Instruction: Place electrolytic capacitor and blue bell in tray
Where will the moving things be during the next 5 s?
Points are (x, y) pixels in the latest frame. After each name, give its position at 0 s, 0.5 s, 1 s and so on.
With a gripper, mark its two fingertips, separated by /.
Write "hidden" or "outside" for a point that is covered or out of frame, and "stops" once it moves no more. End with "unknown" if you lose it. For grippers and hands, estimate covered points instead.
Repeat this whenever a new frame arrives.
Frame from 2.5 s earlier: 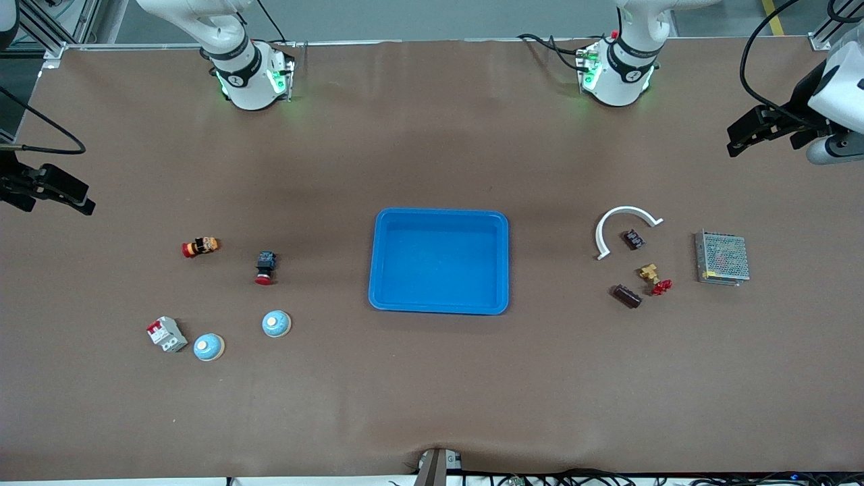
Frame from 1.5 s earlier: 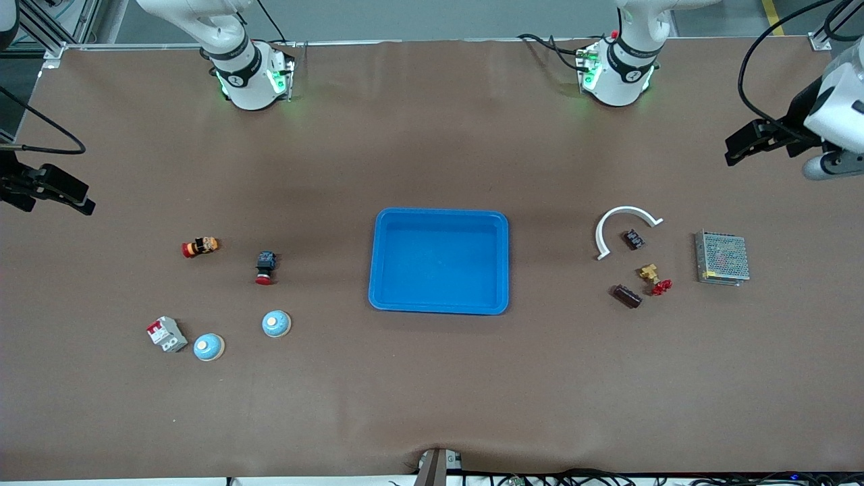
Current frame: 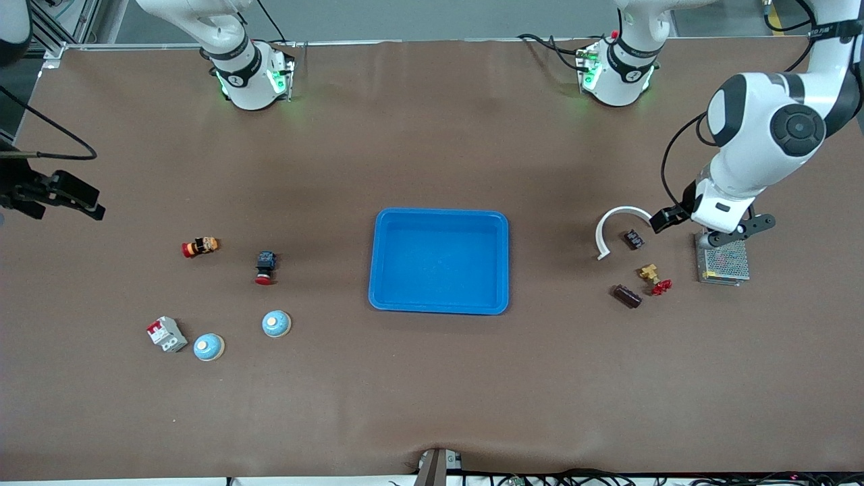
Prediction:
short black electrolytic capacitor: (633, 239) (633, 239) (633, 239) (633, 239) (633, 239) (628, 243) (613, 244) (564, 239) (522, 241) (482, 244) hidden
robot's left gripper: (657, 230)/(691, 217) (645, 239)/(668, 227) (641, 245)/(658, 235) (633, 246)/(648, 237) (632, 243)/(641, 238) (627, 248)/(637, 242) (609, 249)/(619, 242) (564, 244)/(574, 236) (513, 237)/(522, 228) (483, 242)/(491, 233) (480, 245)/(488, 236)
robot's right gripper: (46, 214)/(101, 215) (79, 264)/(130, 264) (124, 299)/(168, 299) (164, 312)/(205, 312) (212, 314)/(250, 313) (230, 315)/(268, 313) (248, 310)/(284, 307) (251, 314)/(287, 312) (254, 319)/(289, 317) stops

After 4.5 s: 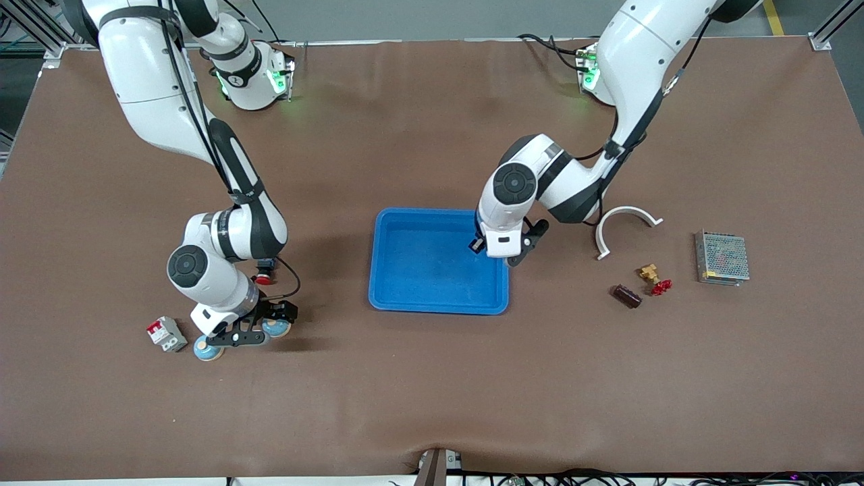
long dark electrolytic capacitor: (626, 296) (626, 296) (626, 296) (626, 296) (626, 296) (626, 296) (626, 296) (624, 298) (622, 301) (609, 300) (577, 293)
light blue bell: (277, 324) (277, 324) (277, 324) (278, 324) (279, 325) (284, 324) (310, 315) (350, 293) (391, 271) (416, 255) (416, 249)
robot's left gripper: (482, 243)/(490, 233) (481, 245)/(488, 236) (474, 257)/(491, 237) (503, 286)/(526, 257) (562, 305)/(586, 275) (618, 310)/(639, 281) (621, 312)/(639, 287) (624, 308)/(637, 291) (628, 309)/(636, 299) (613, 310)/(621, 301) (580, 304)/(589, 295)
robot's right gripper: (256, 322)/(291, 320) (257, 322)/(292, 320) (260, 323)/(291, 321) (264, 323)/(289, 322) (264, 328)/(289, 326) (270, 322)/(295, 322) (299, 311)/(325, 315) (352, 285)/(377, 291) (391, 262)/(416, 268) (406, 248)/(430, 255) (403, 245)/(427, 251)

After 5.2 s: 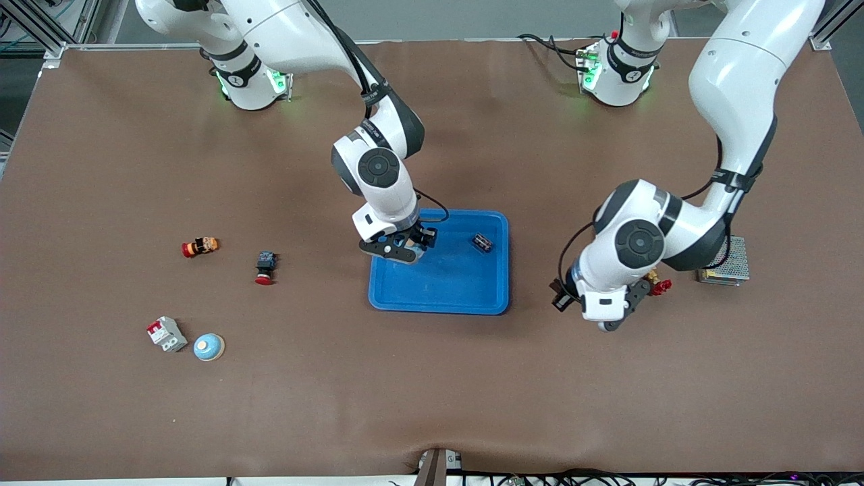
long dark electrolytic capacitor: (562, 290) (511, 271) (484, 273) (471, 275) stops
robot's left gripper: (559, 297)/(568, 288) (510, 277)/(519, 268) (483, 278)/(492, 269) (471, 278)/(480, 270) (467, 279)/(476, 271) (459, 287)/(481, 267) (476, 310)/(500, 284) (522, 317)/(551, 290) (572, 303)/(608, 279) (643, 268)/(688, 250) (683, 232)/(732, 215)
robot's right gripper: (401, 240)/(425, 246) (400, 238)/(424, 243) (400, 239)/(423, 243) (400, 239)/(423, 244) (402, 239)/(425, 243) (403, 238)/(426, 242) (405, 239)/(428, 243) (401, 237)/(433, 244) (403, 241)/(436, 247) (361, 233)/(399, 239) (268, 241)/(311, 241)

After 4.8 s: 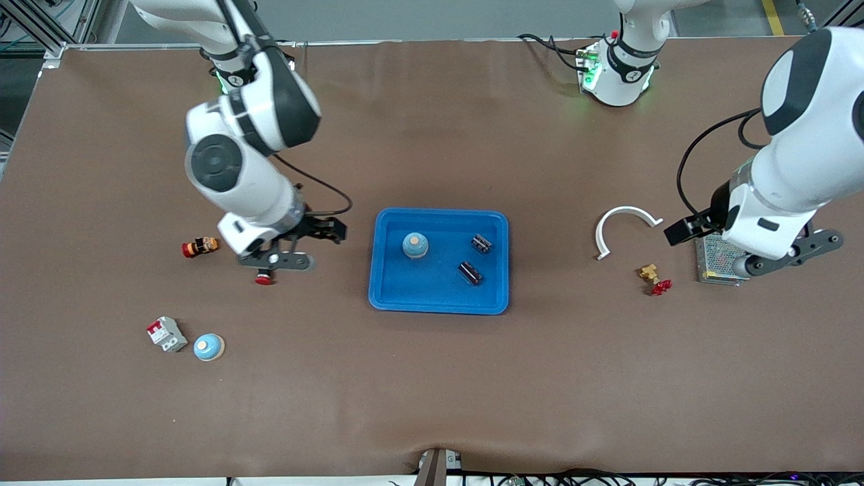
robot's left gripper: (674, 241)/(722, 223) (705, 216)/(755, 198) (720, 180)/(776, 168) (718, 164)/(773, 154) stops
robot's right gripper: (298, 237)/(339, 239) (227, 254)/(270, 249) (178, 272)/(220, 264) (177, 302)/(218, 295) (179, 319)/(219, 313) (177, 332)/(217, 327) (175, 341)/(214, 336) (173, 352)/(213, 342) (170, 361)/(209, 342) (176, 359)/(213, 339) (182, 358)/(217, 338)

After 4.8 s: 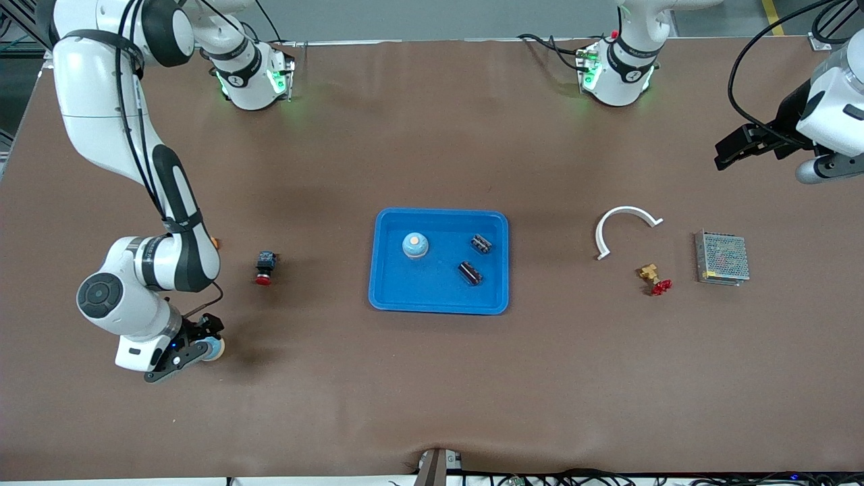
light blue bell: (208, 347) (208, 347) (208, 347) (208, 347) (208, 347) (208, 347) (213, 349) (239, 344) (267, 338) (323, 320) (358, 304)
robot's right gripper: (180, 358)/(216, 338) (185, 359)/(220, 338) (188, 359)/(223, 339) (189, 361)/(224, 340) (195, 359)/(221, 344) (197, 359)/(221, 345) (202, 360)/(225, 347) (227, 355)/(251, 344) (256, 342)/(282, 337) (312, 322)/(338, 321) (349, 303)/(374, 305)

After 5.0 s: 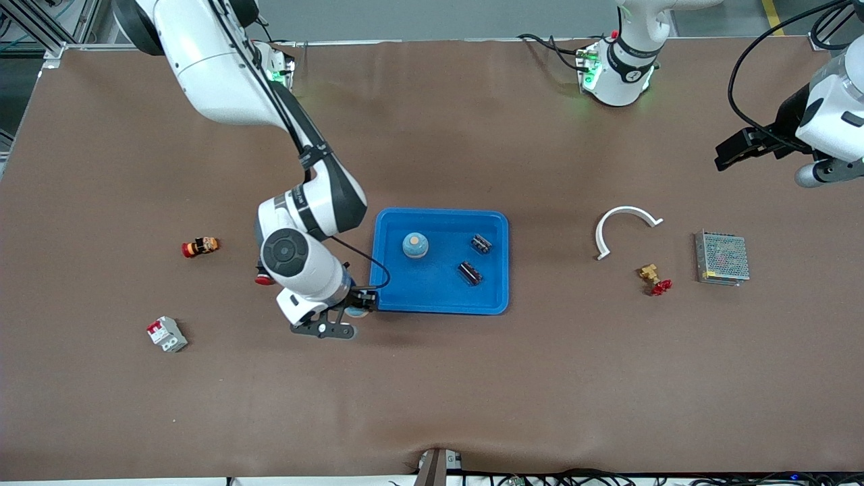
light blue bell: (356, 305) (374, 294) (392, 283) (402, 277) stops
robot's right gripper: (345, 305)/(371, 307) (379, 283)/(404, 287) (386, 275)/(410, 278) (390, 275)/(414, 278) (397, 274)/(421, 277) (395, 278)/(418, 280) (392, 278)/(419, 281) (385, 277)/(420, 281) (329, 253)/(370, 260) (260, 214)/(303, 219) (167, 210)/(212, 210)

